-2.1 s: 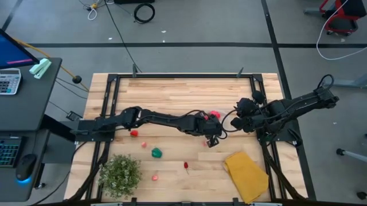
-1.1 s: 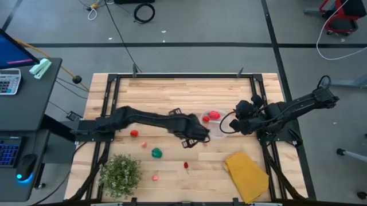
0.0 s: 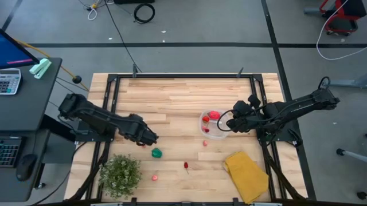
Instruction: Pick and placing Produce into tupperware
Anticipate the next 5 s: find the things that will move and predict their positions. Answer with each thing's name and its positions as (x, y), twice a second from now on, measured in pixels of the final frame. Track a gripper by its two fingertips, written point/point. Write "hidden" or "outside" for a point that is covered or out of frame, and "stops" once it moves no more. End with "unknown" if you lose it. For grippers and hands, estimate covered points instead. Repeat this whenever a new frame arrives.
red strawberry: hidden hidden hidden hidden hidden (168, 118) (194, 111) (220, 121) (217, 124) hidden hidden
robot's left gripper: (127, 133)/(131, 135) (128, 136)/(132, 139) (129, 137)/(135, 140) (129, 138)/(135, 140) (133, 138)/(133, 138) (156, 128)/(156, 128) (196, 114)/(196, 114) (218, 127)/(218, 127) (215, 129)/(215, 129) (212, 128)/(213, 129) (207, 124)/(209, 127)
robot's right gripper: (231, 110)/(234, 107) (231, 110)/(234, 107) (231, 110)/(234, 107) (231, 110)/(234, 107) (231, 110)/(234, 107) (231, 109)/(234, 106) (231, 105)/(234, 102) stops

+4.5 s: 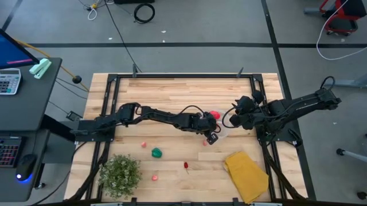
robot's left gripper: (212, 128)/(213, 129) (207, 124)/(209, 127) (182, 130)/(184, 134) (160, 144)/(161, 149) (158, 148)/(158, 158) (157, 149)/(156, 159) (157, 149)/(156, 159) (153, 149)/(152, 157) (171, 137)/(170, 143) (210, 125)/(210, 131) (220, 124)/(220, 129)

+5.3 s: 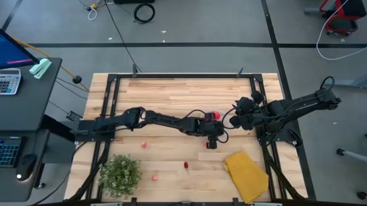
robot's left gripper: (219, 127)/(219, 133) (218, 120)/(218, 128) (182, 114)/(184, 120) (168, 97)/(171, 101) (163, 92)/(165, 96) (162, 93)/(165, 97) (160, 86)/(162, 90) stops
robot's right gripper: (233, 104)/(235, 101) (233, 104)/(235, 101) (233, 107)/(235, 104) (232, 107)/(235, 104) (232, 102)/(235, 99) (202, 128)/(203, 124) (184, 139)/(184, 135) (185, 142)/(185, 138) (204, 154)/(204, 150) (205, 151)/(203, 147) (205, 150)/(201, 143)

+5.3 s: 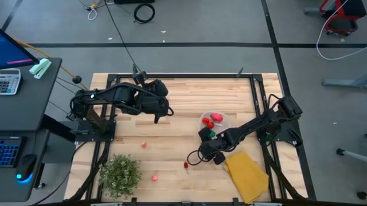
robot's right gripper: (206, 151)/(202, 144) (207, 148)/(204, 141) (207, 146)/(205, 141) (204, 143)/(203, 139) (221, 130)/(221, 126) (220, 130)/(221, 124) (202, 135)/(202, 128) (170, 149)/(169, 142) (154, 150)/(153, 143) (145, 151)/(145, 145) (145, 145)/(145, 139)

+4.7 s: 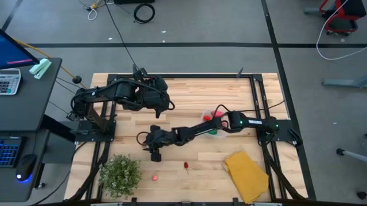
robot's right gripper: (143, 150)/(143, 143) (146, 146)/(146, 140) (143, 147)/(144, 141) (142, 147)/(142, 141) (142, 146)/(142, 140) (142, 146)/(142, 141) (145, 146)/(145, 146) (186, 138)/(186, 137) (225, 129)/(225, 128) (223, 127)/(223, 127) (217, 130)/(218, 126)

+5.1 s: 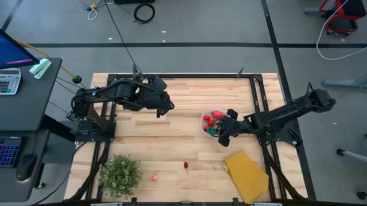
robot's left gripper: (160, 88)/(163, 91) (167, 127)/(169, 131) (162, 160)/(165, 163) (159, 178)/(164, 185) (153, 178)/(159, 184) (151, 176)/(156, 182) (152, 177)/(156, 181) (162, 165)/(163, 166) (194, 124)/(196, 125) (219, 114)/(220, 116) (219, 119)/(221, 121)
robot's right gripper: (215, 130)/(216, 125) (210, 127)/(211, 121) (209, 120)/(210, 114) (210, 120)/(211, 114) (212, 121)/(213, 115) (213, 121)/(214, 115) (213, 121)/(214, 115) (218, 117)/(219, 111) (227, 114)/(228, 108) stops

